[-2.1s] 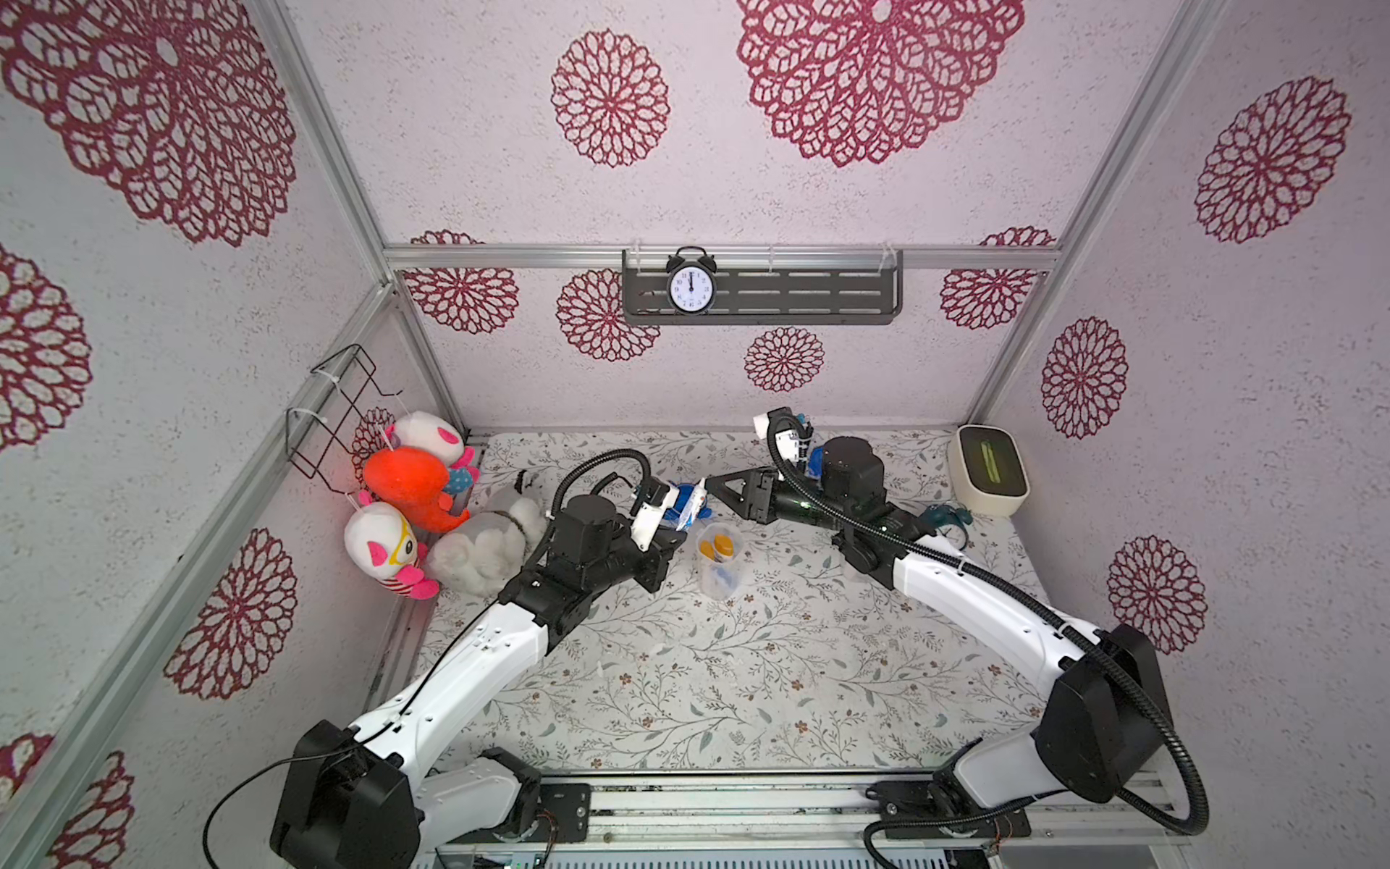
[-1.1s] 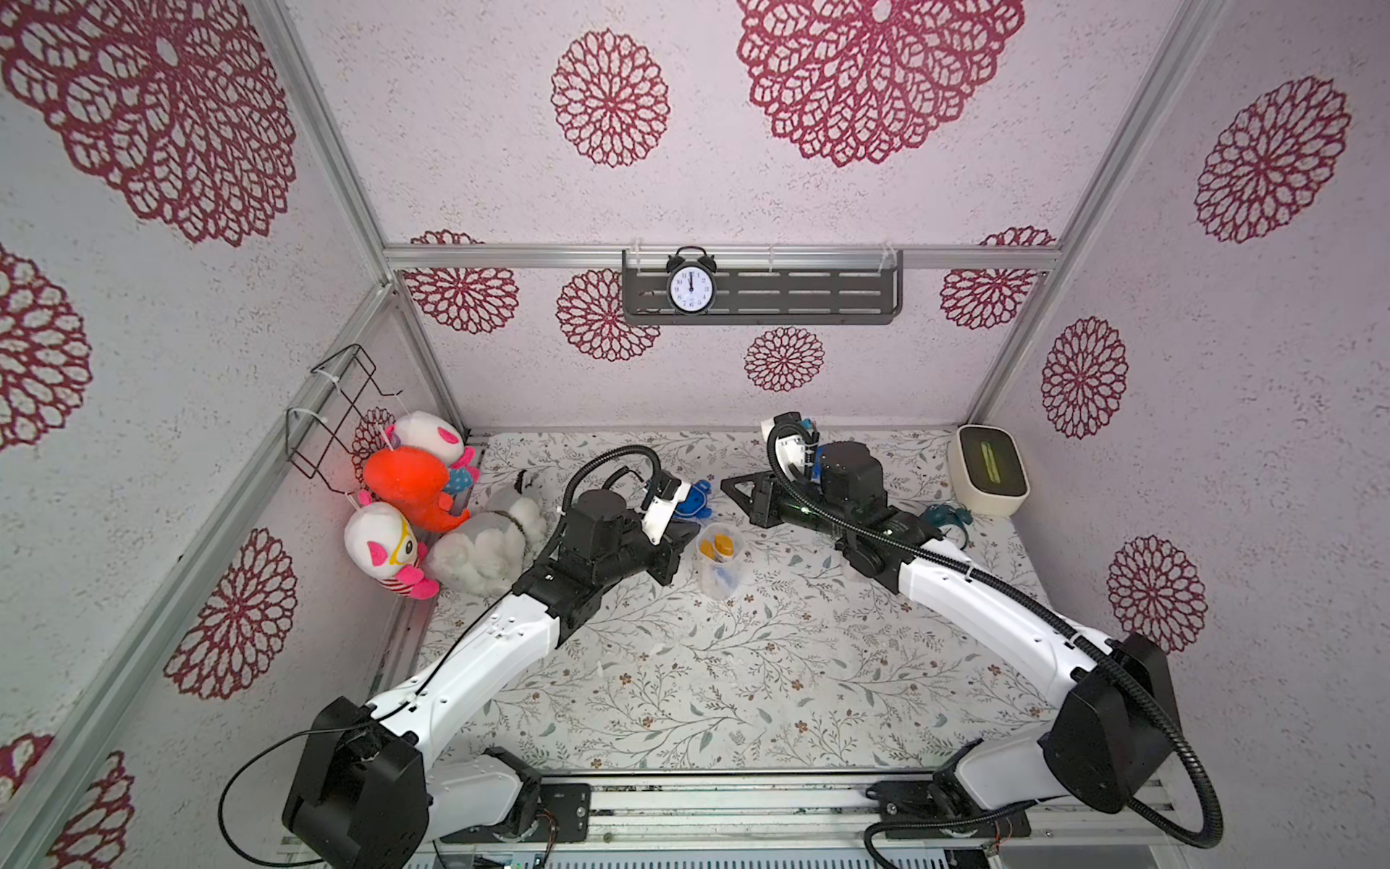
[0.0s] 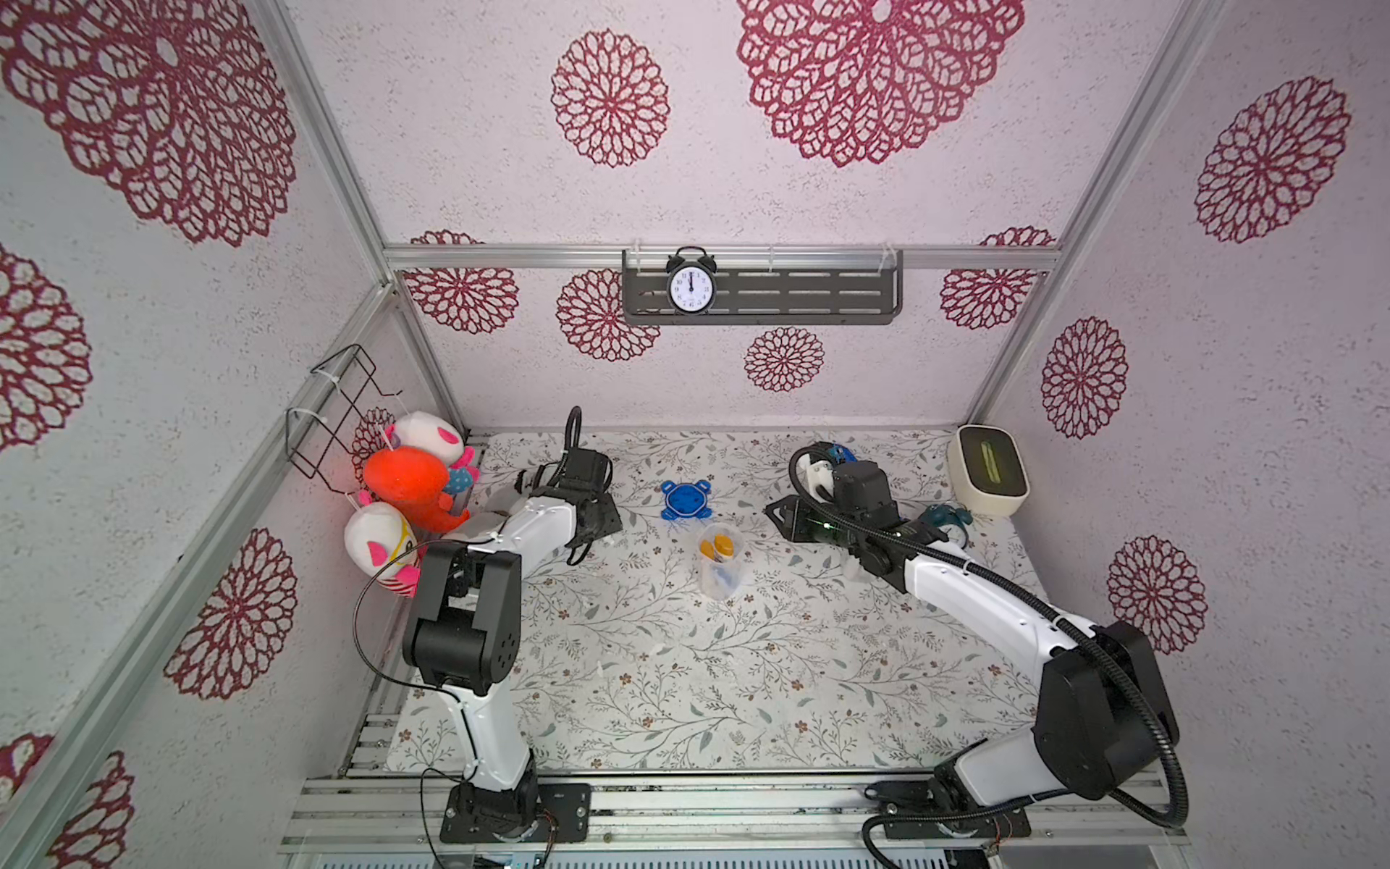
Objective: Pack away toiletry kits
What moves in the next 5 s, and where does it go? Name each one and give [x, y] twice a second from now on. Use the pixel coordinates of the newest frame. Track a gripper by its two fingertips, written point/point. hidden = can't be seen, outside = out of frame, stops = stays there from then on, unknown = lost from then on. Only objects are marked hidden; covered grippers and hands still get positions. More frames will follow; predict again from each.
small toothpaste tube: hidden hidden hidden [702, 491] [712, 495] [724, 507] [732, 523] [730, 537] [726, 564] stops
robot's left gripper: [584, 530]/[609, 520] [596, 536]/[610, 530] [605, 544]/[610, 542] [672, 509]/[677, 510] [713, 514]/[717, 517] [719, 518]/[723, 521] [690, 514]/[724, 538] [646, 507]/[684, 523] [643, 497]/[681, 506] [635, 513]/[658, 507] [651, 529]/[668, 517]
robot's right gripper: [767, 509]/[780, 510] [776, 513]/[788, 514] [771, 511]/[783, 511] [739, 495]/[751, 493] [727, 478]/[737, 477] [723, 477]/[728, 476] [736, 491]/[737, 491] [734, 498]/[735, 498] [724, 520]/[735, 514] [748, 492]/[764, 488] [757, 497]/[773, 497]

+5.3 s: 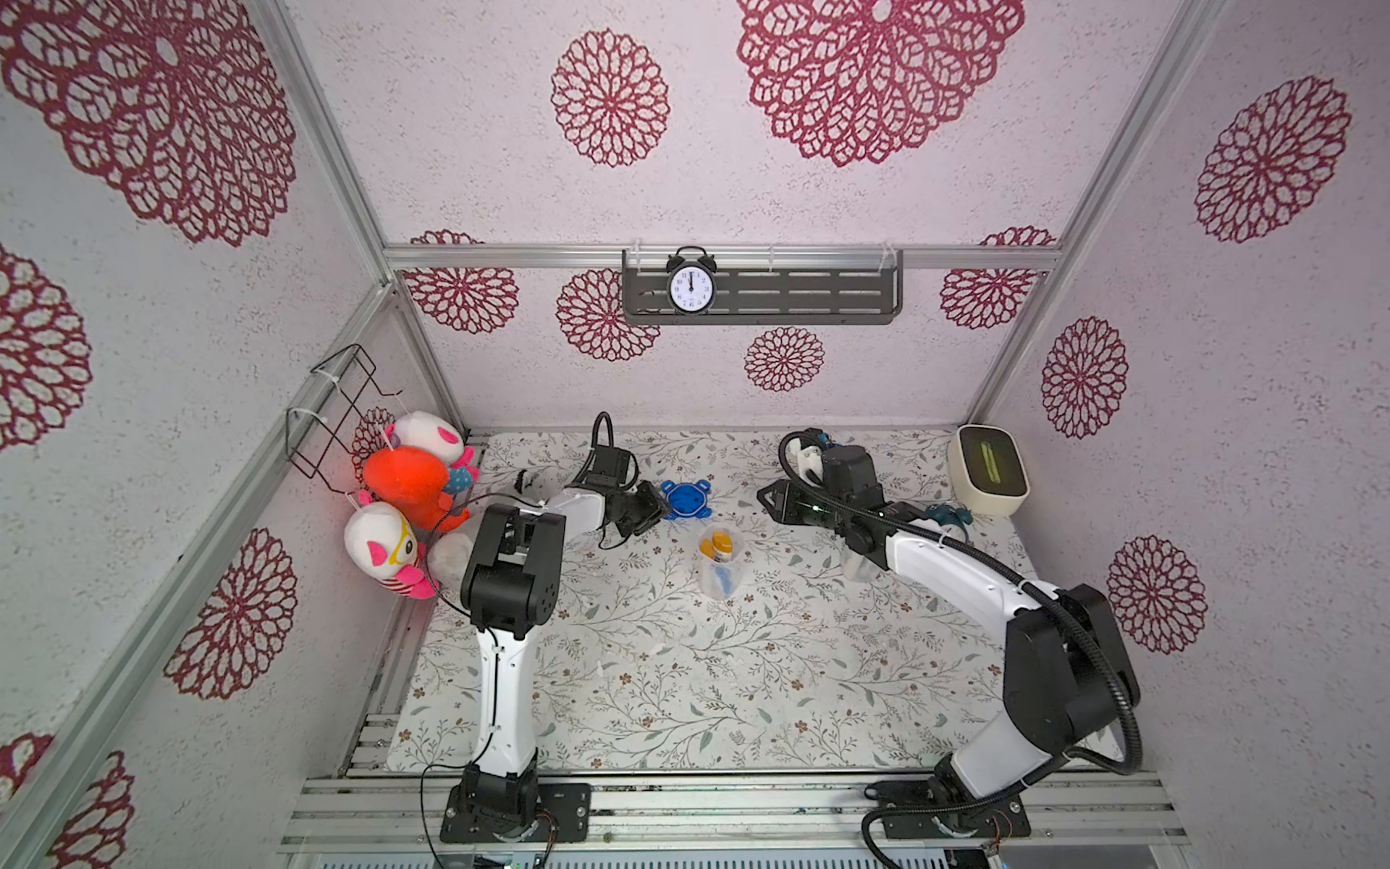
blue clip lid: [686, 500] [686, 500] [688, 508] [669, 519] [677, 491] [698, 478] hidden [721, 514] [719, 534] [723, 530] [728, 541]
robot's left gripper: [657, 519]/[670, 508] [662, 514]/[667, 511] [663, 518]/[664, 517] [649, 514]/[650, 513] [644, 480]/[645, 480] [687, 487]/[688, 488] [711, 499]/[713, 500] [620, 494]/[681, 518] [630, 501]/[686, 515] [645, 499]/[698, 514] [662, 512]/[711, 532]
robot's right gripper: [759, 495]/[773, 496] [747, 490]/[760, 493] [752, 493]/[764, 495] [745, 486]/[758, 487] [719, 449]/[732, 460] [677, 470]/[691, 489] [690, 483]/[694, 488] [728, 505]/[731, 507] [721, 526]/[723, 529] [725, 520]/[727, 522] [729, 531]/[730, 533]

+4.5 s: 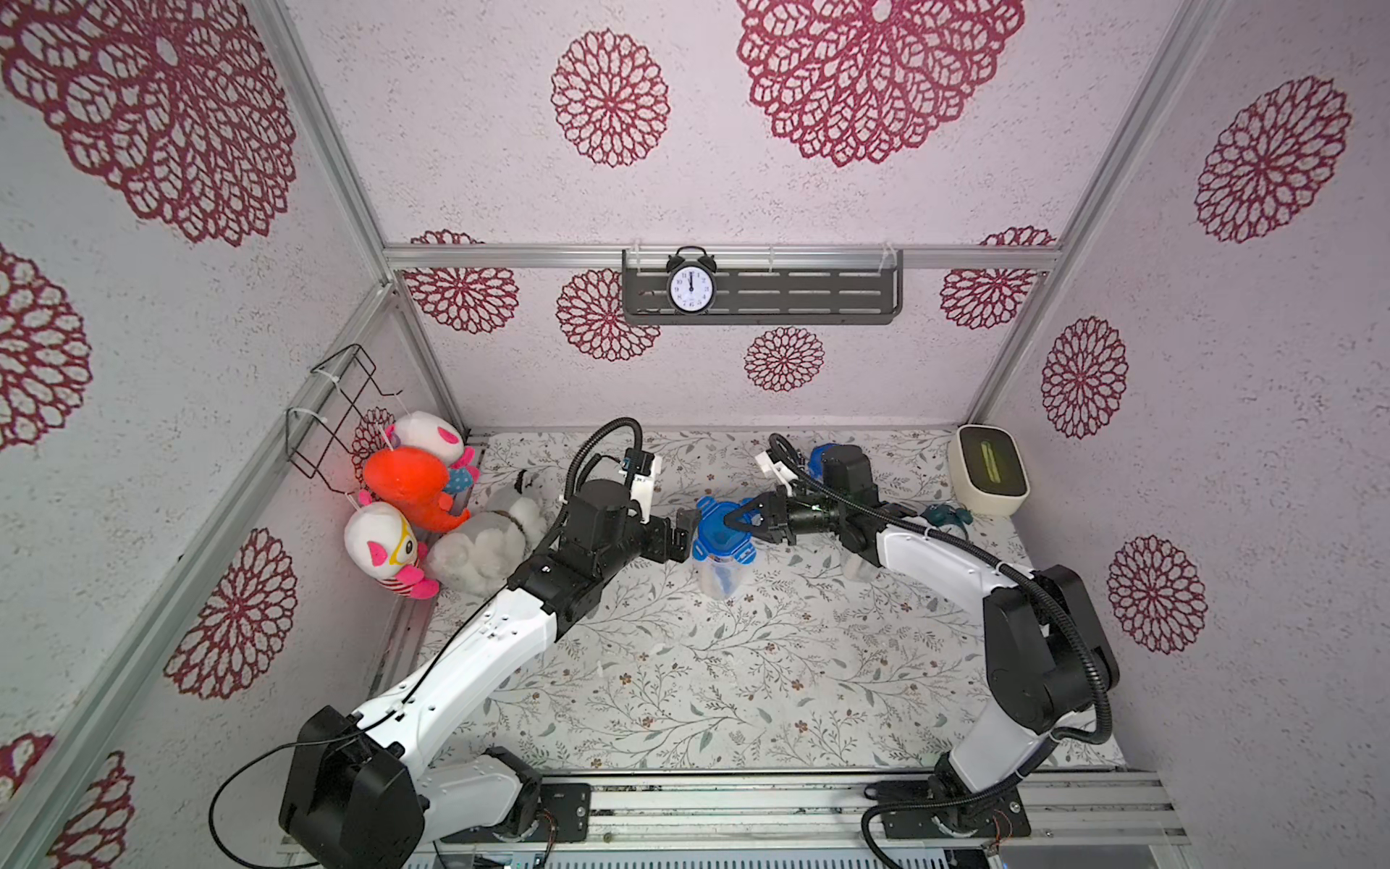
robot's left gripper: [645, 499]/[698, 514] [662, 512]/[711, 532] [667, 514]/[715, 532] [669, 524]/[713, 540] [670, 527]/[710, 541] [668, 526]/[709, 539] [669, 524]/[709, 537] [671, 513]/[716, 528] [634, 501]/[682, 509] [619, 514]/[666, 518] [619, 514]/[666, 518]
robot's right gripper: [725, 520]/[727, 522] [729, 531]/[730, 533] [725, 530]/[726, 532] [723, 534]/[725, 535] [722, 529]/[728, 534] [726, 522]/[736, 526] [746, 503]/[766, 504] [758, 520]/[803, 505] [709, 531]/[753, 509] [704, 541]/[748, 519] [702, 546]/[745, 520]

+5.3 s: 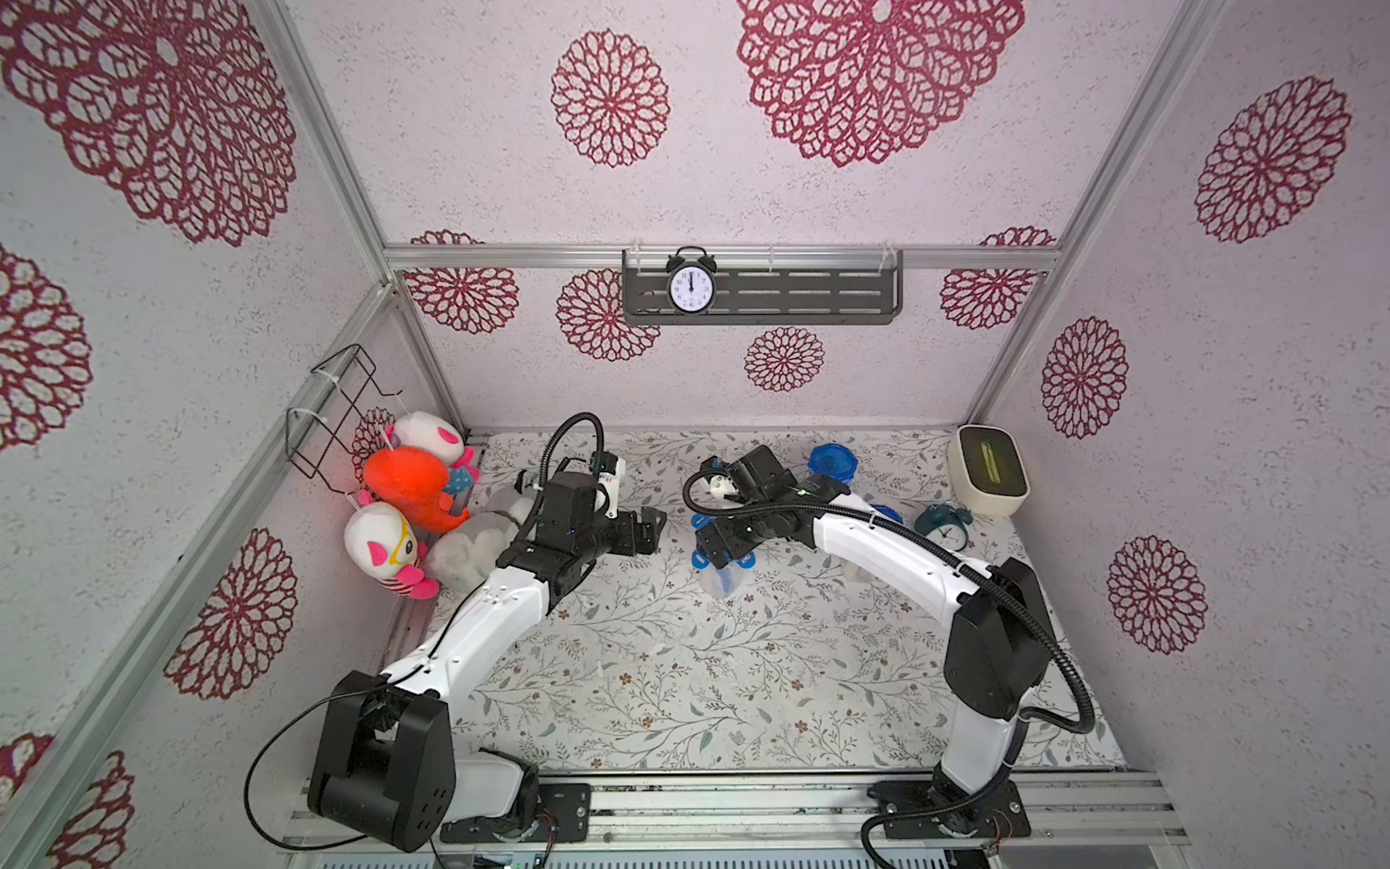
robot's left gripper: [618, 513]/[664, 517] [615, 513]/[662, 516] [615, 515]/[662, 518] [618, 508]/[665, 512] [672, 473]/[721, 493] [701, 512]/[747, 539] [696, 518]/[742, 547] [702, 523]/[747, 551] [711, 531]/[756, 560] [690, 518]/[737, 543] [698, 509]/[746, 534]
robot's right gripper: [700, 549]/[742, 521] [701, 553]/[741, 523] [704, 556]/[739, 527] [697, 548]/[736, 517] [774, 501]/[826, 490] [820, 520]/[868, 526] [825, 522]/[861, 538] [829, 515]/[859, 533] [835, 514]/[864, 533] stops

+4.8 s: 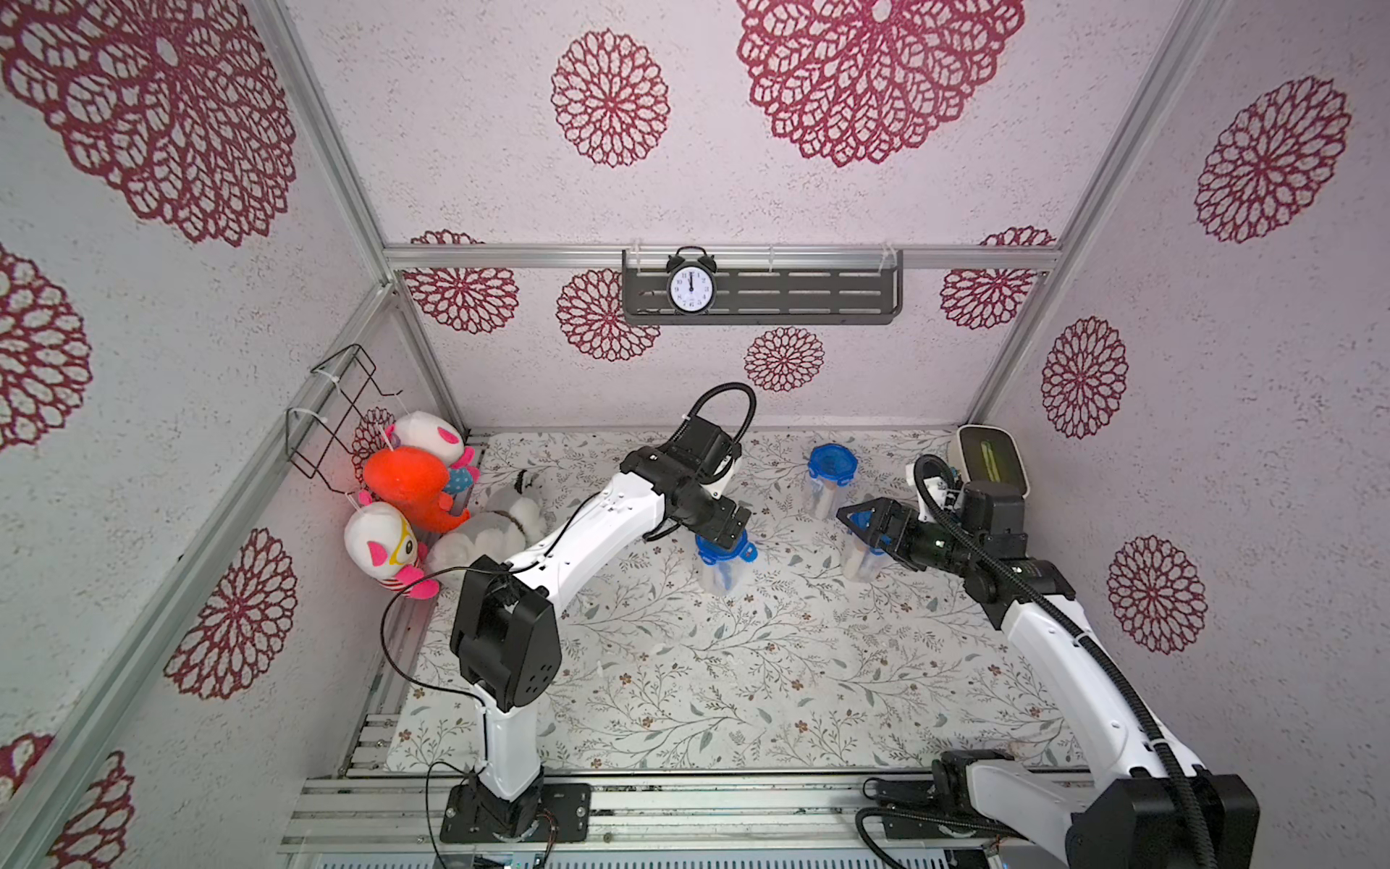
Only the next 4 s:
robot's left gripper: [693, 511]/[740, 535] [699, 515]/[748, 539] [700, 526]/[749, 550] [711, 524]/[743, 540] [697, 511]/[745, 538] [701, 520]/[738, 561] [713, 512]/[744, 554] [710, 515]/[743, 553] [679, 466]/[724, 503]
robot's right gripper: [839, 513]/[868, 532] [840, 513]/[868, 532] [840, 513]/[868, 532] [840, 513]/[868, 532] [841, 512]/[870, 531] [843, 511]/[872, 530] [843, 511]/[872, 530] [841, 512]/[870, 531] [879, 502]/[928, 511]

